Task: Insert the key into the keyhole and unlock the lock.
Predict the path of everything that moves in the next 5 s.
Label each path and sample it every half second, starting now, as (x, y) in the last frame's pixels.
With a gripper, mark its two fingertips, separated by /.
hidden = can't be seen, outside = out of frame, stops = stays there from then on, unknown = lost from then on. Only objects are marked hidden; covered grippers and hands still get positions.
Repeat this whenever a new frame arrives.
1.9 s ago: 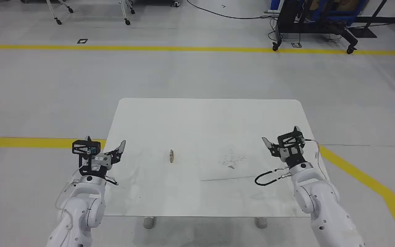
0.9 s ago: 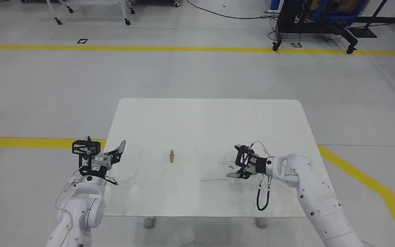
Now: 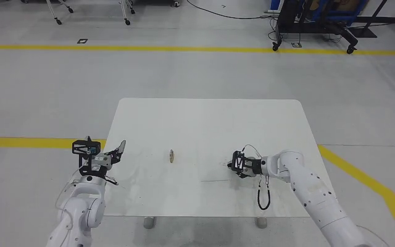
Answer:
small metal key: (231, 167) (231, 161) (231, 161) (232, 159) (233, 155) (234, 152) (232, 146) (228, 139) (225, 135) (223, 129) (215, 127)
white sheet of paper: (230, 164) (230, 157) stops
robot's left gripper: (89, 138)/(129, 142) (89, 138)/(129, 142) (89, 138)/(129, 142) (163, 131)/(191, 155) (198, 139)/(217, 166) (197, 141)/(215, 168) (193, 127)/(214, 153) (135, 109)/(170, 131) (118, 118)/(156, 134) (155, 129)/(170, 129) (180, 136)/(174, 122)
robot's right gripper: (228, 168)/(228, 168) (228, 160)/(228, 160) (228, 160)/(228, 160) (228, 160)/(228, 160) (228, 160)/(228, 160) (227, 159)/(227, 159) (241, 143)/(241, 143) (234, 140)/(234, 139) (225, 129)/(225, 129) (226, 119)/(226, 119) (222, 119)/(222, 119)

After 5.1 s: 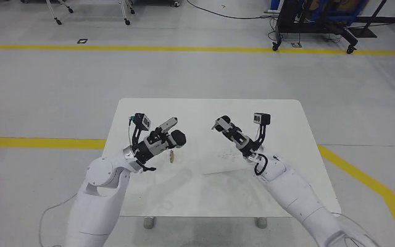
small metal key: (214, 127) (202, 126) (195, 128) (192, 130) (191, 131) (190, 131) (189, 131) (188, 131) (191, 130) (193, 127) (193, 127)
robot's left gripper: (184, 136)/(174, 118) (185, 131)/(186, 126) (188, 133)/(192, 130) (190, 134)/(194, 133) (189, 134)/(193, 132) (190, 132)/(190, 132) (186, 128)/(186, 128) (186, 128)/(186, 128) (179, 128)/(186, 124) (154, 125)/(172, 132) (157, 147)/(183, 166)
robot's right gripper: (218, 118)/(218, 118) (205, 116)/(205, 116) (196, 121)/(196, 121) (194, 123)/(194, 123) (192, 125)/(192, 125) (193, 125)/(193, 125) (190, 131)/(190, 131) (191, 132)/(191, 132) (194, 129)/(194, 129) stops

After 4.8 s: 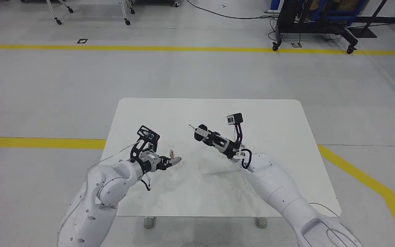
small metal key: (193, 127) (193, 127) (193, 127) (193, 127) (193, 127) (193, 127) (193, 127) (193, 127) (199, 123) (201, 122) (198, 130)
brass padlock: (172, 156) (172, 156) (172, 156) (172, 156) (172, 156) (173, 155) (174, 153) (178, 144) (181, 143) (181, 138) (178, 130)
robot's left gripper: (157, 143)/(182, 161) (164, 153)/(183, 166) (166, 149)/(184, 159) (158, 148)/(185, 163) (166, 150)/(181, 159) (167, 150)/(177, 155) (172, 152)/(172, 152) (180, 135)/(180, 135) (179, 138)/(179, 138) (192, 133)/(192, 133) (180, 126)/(180, 125)
robot's right gripper: (196, 128)/(195, 128) (196, 128)/(195, 128) (196, 128)/(195, 128) (196, 128)/(195, 128) (196, 128)/(195, 128) (196, 128)/(195, 128) (196, 128)/(195, 128) (196, 128)/(195, 128) (200, 124)/(200, 124) (204, 125)/(204, 125) (200, 131)/(200, 131)

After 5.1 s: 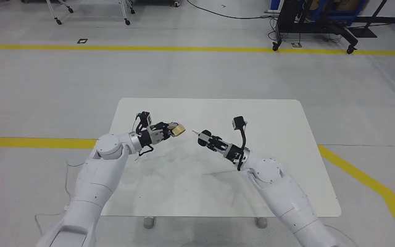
small metal key: (196, 133) (185, 141) (188, 136) (188, 137) (185, 136) stops
robot's right gripper: (198, 134)/(198, 134) (187, 142)/(187, 142) (189, 138)/(189, 138) (191, 136)/(191, 136) (189, 135)/(189, 135) (188, 133)/(189, 133) (189, 132)/(189, 133) (187, 134)/(187, 134) (182, 137)/(182, 137) (185, 136)/(185, 136) (185, 135)/(186, 135)

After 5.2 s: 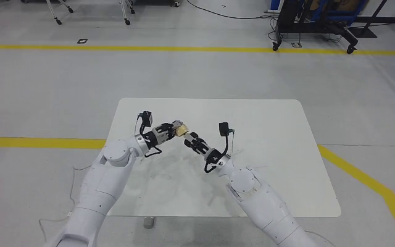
small metal key: (185, 134) (181, 131) (181, 132) (183, 132) (185, 131) (191, 135) (201, 146) (212, 157) (215, 162) stops
brass padlock: (180, 128) (178, 125) (178, 125) (179, 126) (181, 125) (186, 129) (197, 139) (208, 150) (212, 155) stops
robot's left gripper: (183, 124)/(183, 123) (180, 119)/(180, 119) (181, 120)/(181, 119) (184, 122)/(183, 121) (184, 122)/(183, 121) (182, 120)/(182, 120) (187, 125)/(187, 124) (210, 139)/(210, 139) (207, 150)/(211, 149) (179, 133)/(204, 131) (136, 110)/(165, 108)
robot's right gripper: (184, 133)/(187, 135) (184, 134)/(184, 134) (186, 130)/(179, 142) (183, 134)/(183, 134) (186, 132)/(185, 132) (186, 131)/(185, 132) (217, 115)/(208, 129) (238, 112)/(229, 124) (238, 112)/(229, 124) (240, 111)/(231, 123) (291, 106)/(274, 110)

